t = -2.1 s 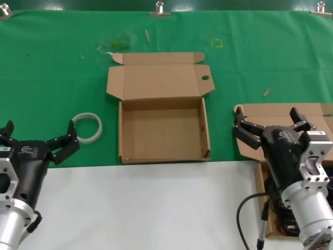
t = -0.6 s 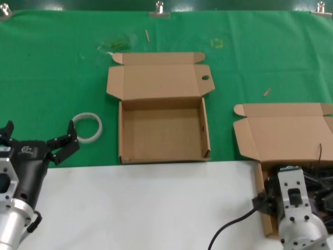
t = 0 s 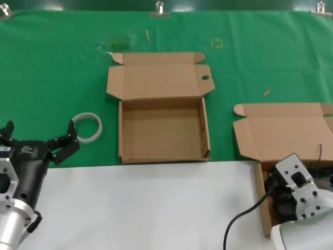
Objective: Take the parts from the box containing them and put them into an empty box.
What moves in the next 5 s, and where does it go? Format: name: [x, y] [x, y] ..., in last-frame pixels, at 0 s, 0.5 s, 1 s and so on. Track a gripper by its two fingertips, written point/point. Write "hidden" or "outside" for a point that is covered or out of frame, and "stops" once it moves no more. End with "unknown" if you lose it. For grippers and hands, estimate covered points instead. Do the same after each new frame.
bundled black power cord: [314, 178] [314, 178] [314, 178] [314, 178] [314, 175] [316, 165] [318, 154] [294, 139] [252, 121] [205, 109] [178, 108]
robot's right gripper: [290, 197]/outside [300, 203]/outside [311, 202]/outside [318, 196]/outside [324, 188]/outside [327, 181]/outside outside [307, 138]/[311, 134] [259, 122]/[261, 118] [215, 112]/[218, 108] [184, 111]/[187, 107]

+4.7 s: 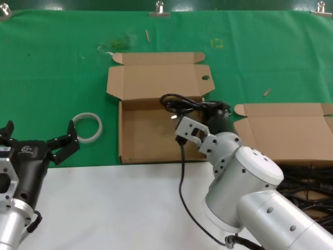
bundled black power cord: [194, 108] [167, 107] [157, 115] [162, 120] [159, 120] [161, 121] [165, 122] stops
robot's right gripper: [204, 111]/[206, 107] [177, 110]/[180, 107] [165, 118]/[168, 115] [170, 126]/[173, 122] [167, 125]/[170, 122] [164, 126]/[169, 120] [161, 130]/[172, 117] [157, 136]/[179, 110] [160, 127]/[198, 100] [174, 114]/[221, 95] [195, 106]/[246, 96]

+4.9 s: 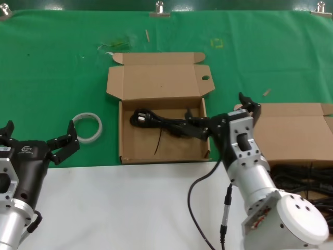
robot's right gripper: [191, 107]/[241, 95] [215, 104]/[267, 100] [240, 109]/[292, 110] [242, 109]/[294, 111] stops

